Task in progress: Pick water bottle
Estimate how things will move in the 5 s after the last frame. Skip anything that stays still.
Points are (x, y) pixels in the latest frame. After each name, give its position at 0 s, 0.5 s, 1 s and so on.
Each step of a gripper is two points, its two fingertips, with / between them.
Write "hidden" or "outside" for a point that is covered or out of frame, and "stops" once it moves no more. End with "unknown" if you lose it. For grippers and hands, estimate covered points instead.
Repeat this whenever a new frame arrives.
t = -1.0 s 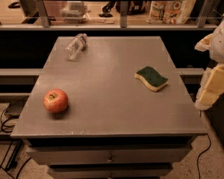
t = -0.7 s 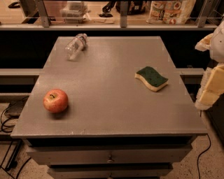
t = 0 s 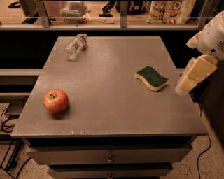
robot gripper: (180, 92)/(180, 84) (164, 82)/(165, 74) (158, 79)/(160, 71) (145, 78)/(147, 70) (114, 72)/(117, 66) (105, 69)/(108, 63) (96, 66)/(99, 61) (86, 63)/(90, 58) (78, 59)/(82, 54) (76, 60)/(80, 55) (68, 62)/(72, 56)

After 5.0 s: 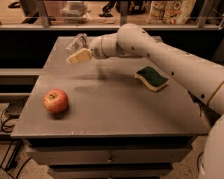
clear plastic water bottle: (76, 45) (76, 45) (76, 45) (76, 45) (76, 45) (76, 45) (76, 45) (75, 43) (72, 41) (70, 39) (69, 26)
robot gripper: (68, 62)/(72, 56) (64, 61)/(69, 56) (62, 61)/(66, 55) (60, 60)/(64, 54) (57, 59)/(61, 53) (54, 57)/(61, 52) (53, 55)/(67, 48) (58, 51)/(74, 45) (65, 48)/(78, 43) (66, 45)/(77, 40) (67, 33)/(79, 28)

